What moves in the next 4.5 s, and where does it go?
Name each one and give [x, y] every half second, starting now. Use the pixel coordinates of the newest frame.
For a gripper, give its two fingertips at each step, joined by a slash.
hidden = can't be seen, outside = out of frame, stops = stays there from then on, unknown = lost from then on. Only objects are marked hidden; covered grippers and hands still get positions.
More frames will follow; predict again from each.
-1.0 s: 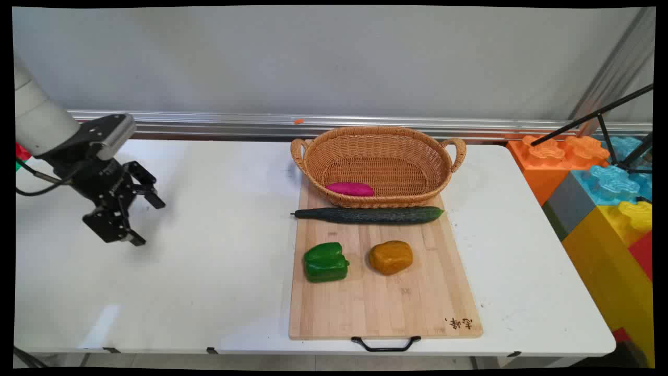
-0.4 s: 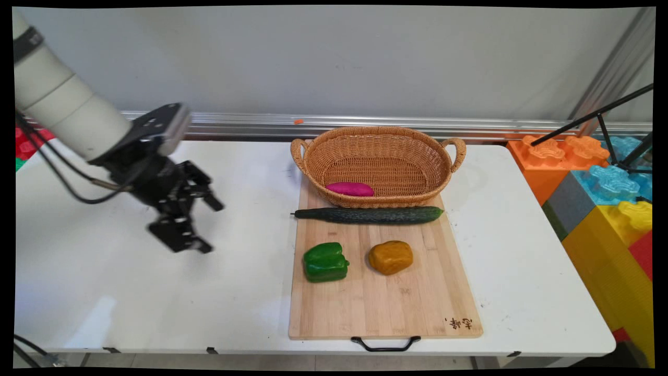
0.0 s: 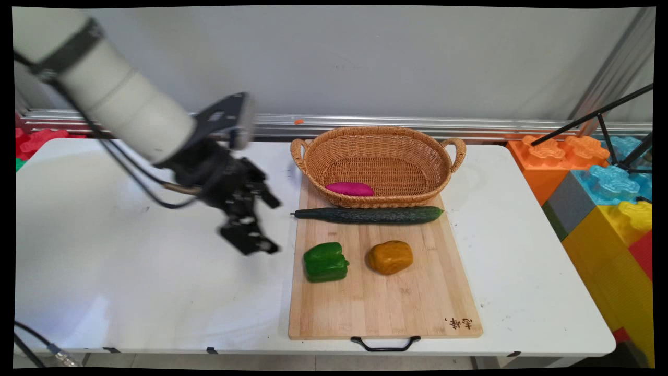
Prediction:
yellow-brown potato: [390, 257] [390, 257] [390, 257] [390, 257] [390, 257] [391, 257] [403, 245] [416, 197] [414, 158] [408, 155]
robot gripper: [276, 250]/[278, 205] [354, 252]/[345, 206] [389, 260]/[376, 216] [402, 269]/[388, 227] [403, 273]/[389, 234] [401, 272]/[390, 240] [412, 258]/[403, 231] [426, 209]/[418, 186] [424, 169]/[417, 148] [415, 166]/[412, 146]

